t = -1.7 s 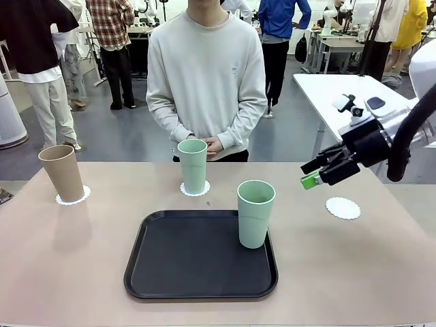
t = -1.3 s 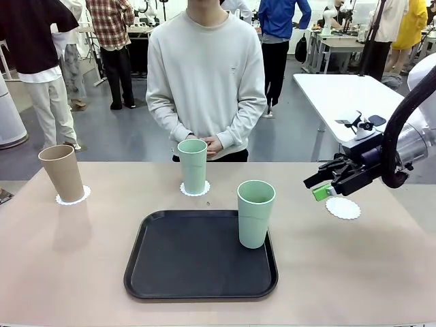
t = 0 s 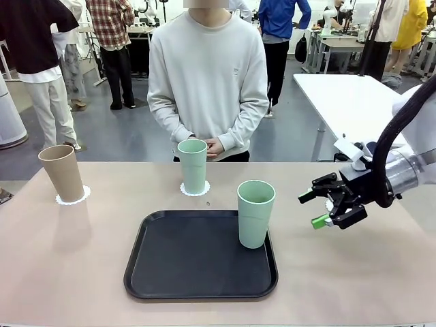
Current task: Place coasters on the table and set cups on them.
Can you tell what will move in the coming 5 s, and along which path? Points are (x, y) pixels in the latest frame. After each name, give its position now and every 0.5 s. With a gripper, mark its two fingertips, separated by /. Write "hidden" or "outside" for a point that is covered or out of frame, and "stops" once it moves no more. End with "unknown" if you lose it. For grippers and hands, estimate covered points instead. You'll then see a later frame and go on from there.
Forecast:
light green cup: (255, 213) (255, 213) (255, 213) (255, 213) (255, 213) (255, 213) (255, 213) (255, 213) (254, 213) (254, 210) (262, 189)
robot's right gripper: (300, 201)/(311, 224) (291, 200)/(299, 224) (291, 199)/(299, 223) (279, 191)/(283, 212) (274, 199)/(280, 221) (271, 198)/(278, 221) (264, 204)/(270, 228) (258, 210)/(264, 233) (247, 218)/(250, 229) (247, 214)/(252, 231) (257, 182)/(263, 202)

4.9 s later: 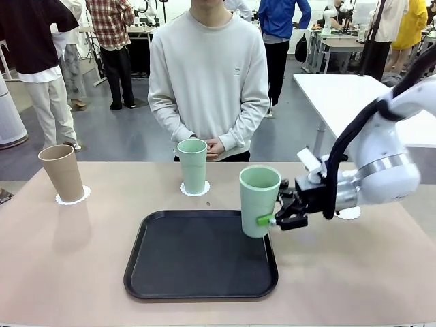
light green cup: (258, 200) (278, 149) (296, 146) (331, 139) (363, 135) (394, 131) (379, 156) (368, 176) (361, 184) (358, 181) (354, 183)
robot's right gripper: (253, 194)/(259, 215) (270, 153)/(274, 171) (287, 150)/(290, 167) (378, 132)/(380, 147) (383, 134)/(385, 149) (381, 136)/(383, 151) (365, 162)/(369, 177) (357, 181)/(361, 196) (353, 184)/(355, 200) (350, 182)/(353, 198) (345, 183)/(349, 198)

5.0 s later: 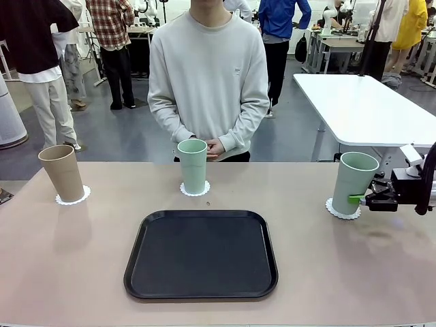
robot's right gripper: (345, 183)/(349, 198) (349, 184)/(352, 198) (347, 182)/(350, 195) (345, 183)/(347, 196) (346, 184)/(349, 198) (345, 184)/(348, 199) (346, 184)/(349, 198) (349, 186)/(351, 201) (352, 189)/(355, 204) (364, 188)/(366, 203) (393, 189)/(392, 200)

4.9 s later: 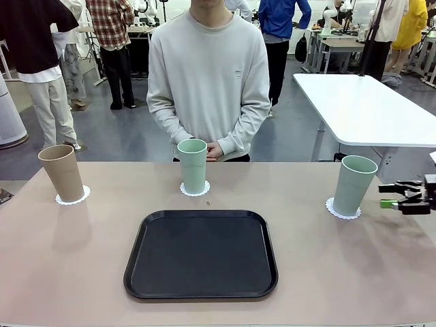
robot's right gripper: (384, 190)/(384, 203) (424, 180)/(422, 184) (434, 157)/(426, 163) (408, 162)/(393, 171) (415, 161)/(400, 168) (413, 161)/(399, 168) (413, 161)/(399, 168) (425, 180)/(418, 167) outside outside outside

